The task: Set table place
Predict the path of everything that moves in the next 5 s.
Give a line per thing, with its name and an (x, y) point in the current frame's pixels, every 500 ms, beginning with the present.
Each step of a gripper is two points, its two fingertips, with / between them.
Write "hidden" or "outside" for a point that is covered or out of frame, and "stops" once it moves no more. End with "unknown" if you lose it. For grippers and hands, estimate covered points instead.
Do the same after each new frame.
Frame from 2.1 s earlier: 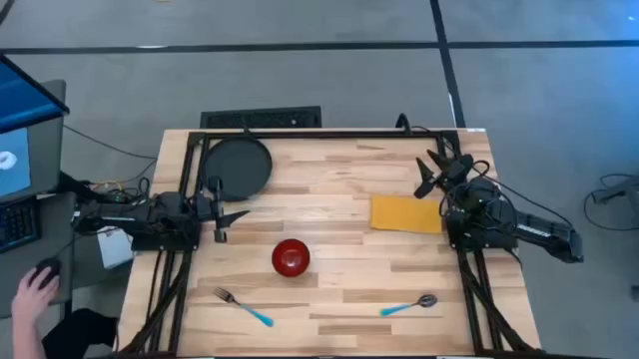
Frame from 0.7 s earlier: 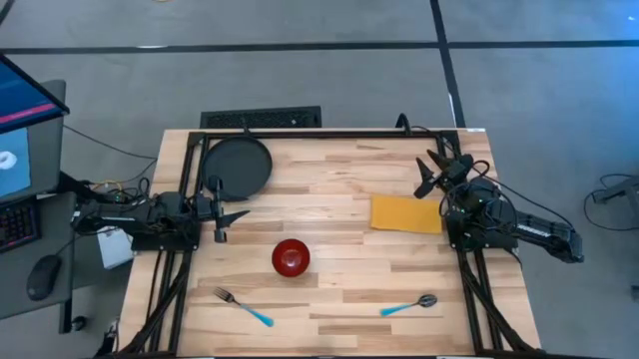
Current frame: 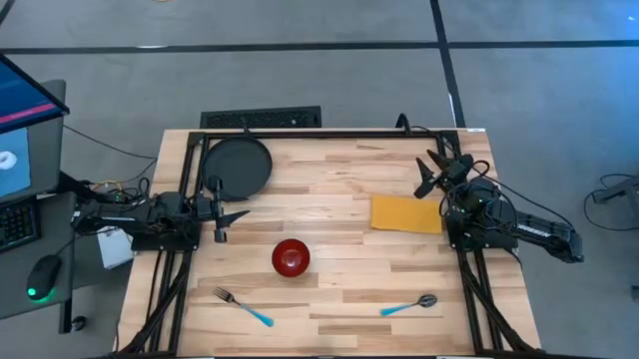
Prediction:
robot's left gripper: (250, 201)/(251, 211) (250, 201)/(251, 211) (250, 201)/(251, 211) (250, 201)/(251, 211) (250, 201)/(251, 211) (250, 201)/(251, 211) (250, 201)/(251, 211) (248, 196)/(250, 211) (235, 174)/(244, 185) (219, 152)/(232, 159) (215, 131)/(228, 138)
robot's right gripper: (417, 158)/(428, 151) (417, 158)/(428, 151) (417, 158)/(428, 151) (417, 158)/(428, 151) (418, 156)/(428, 149) (412, 147)/(422, 138) (398, 147)/(407, 138) (395, 148)/(405, 139) (396, 147)/(406, 138) (394, 146)/(404, 137) (384, 157)/(394, 148)

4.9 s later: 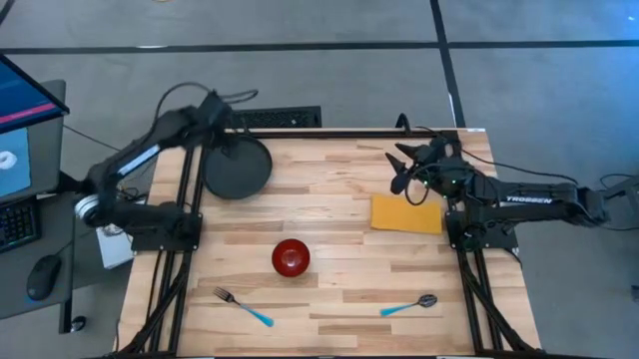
black plate: (238, 169) (238, 169) (238, 169) (237, 167) (235, 166) (235, 166) (242, 167) (252, 165) (284, 159) (309, 162) (324, 177)
robot's left gripper: (218, 134)/(230, 142) (215, 135)/(228, 141) (218, 137)/(230, 142) (219, 135)/(232, 139) (219, 140)/(230, 145) (220, 141)/(231, 146) (216, 148)/(227, 153) (222, 152)/(223, 153) (251, 141)/(251, 141) (286, 144)/(286, 144) (299, 154)/(299, 154)

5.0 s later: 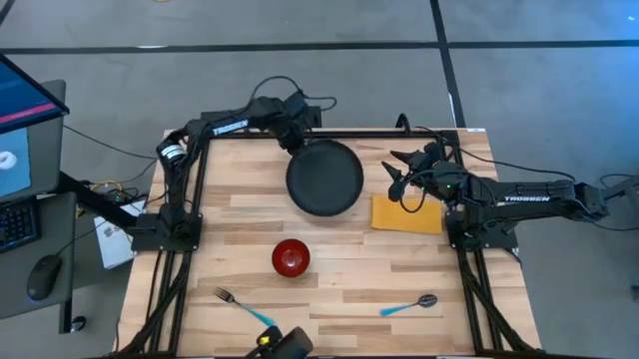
black plate: (324, 177) (325, 190) (324, 191) (326, 193) stops
robot's left gripper: (299, 154)/(299, 154) (301, 166)/(301, 166) (302, 167)/(302, 168) (302, 162)/(305, 166) (306, 124)/(310, 131) (292, 122)/(295, 132) (269, 186)/(270, 196) (273, 226)/(273, 236) (285, 232)/(287, 241) (288, 234)/(290, 243) (281, 239)/(283, 249)
robot's right gripper: (383, 162)/(392, 152) (383, 163)/(392, 153) (383, 165)/(392, 155) (383, 166)/(392, 155) (383, 166)/(392, 156) (381, 171)/(388, 161) (380, 171)/(388, 161) (381, 170)/(389, 161) (381, 173)/(389, 163) stops

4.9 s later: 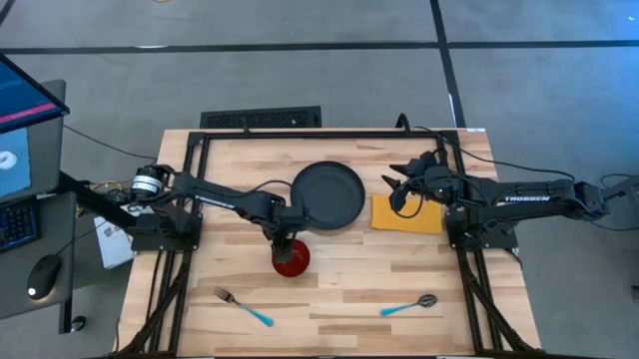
red bowl: (291, 257) (291, 257) (290, 256) (289, 254) (288, 252) (310, 205) (323, 189) stops
robot's left gripper: (282, 238)/(284, 247) (281, 240)/(283, 249) (281, 238)/(284, 247) (285, 239)/(287, 245) (288, 237)/(288, 237) (310, 190)/(310, 190) (325, 177)/(325, 177) (321, 173)/(321, 173) (321, 175)/(321, 175) (321, 182)/(321, 182) (321, 182)/(322, 182)

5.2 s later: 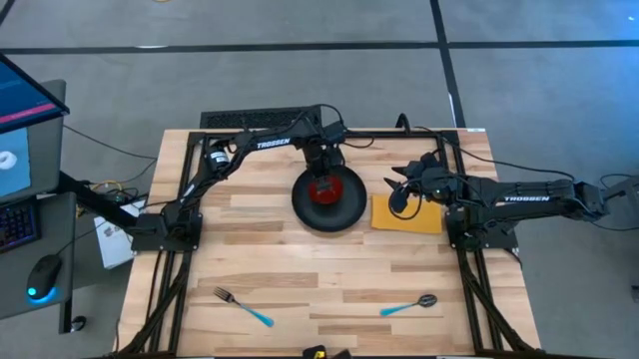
robot's left gripper: (321, 182)/(322, 182) (319, 179)/(321, 184) (323, 178)/(325, 184) (329, 176)/(331, 182) (334, 175)/(335, 181) (331, 172)/(333, 178) (317, 148)/(319, 155) (288, 157)/(290, 164) (261, 224)/(260, 230) (239, 247)/(243, 251) (225, 263)/(229, 267)

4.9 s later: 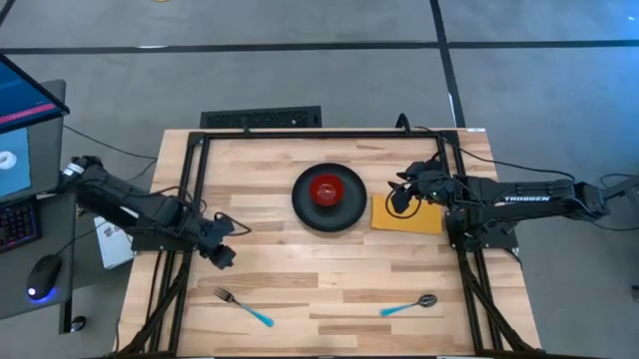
robot's left gripper: (227, 261)/(231, 265) (226, 260)/(231, 264) (227, 260)/(231, 265) (228, 264)/(231, 270) (220, 266)/(225, 270) (215, 279)/(220, 282) (213, 289)/(219, 293) stops
robot's right gripper: (389, 182)/(397, 174) (391, 189)/(399, 181) (391, 200)/(399, 192) stops

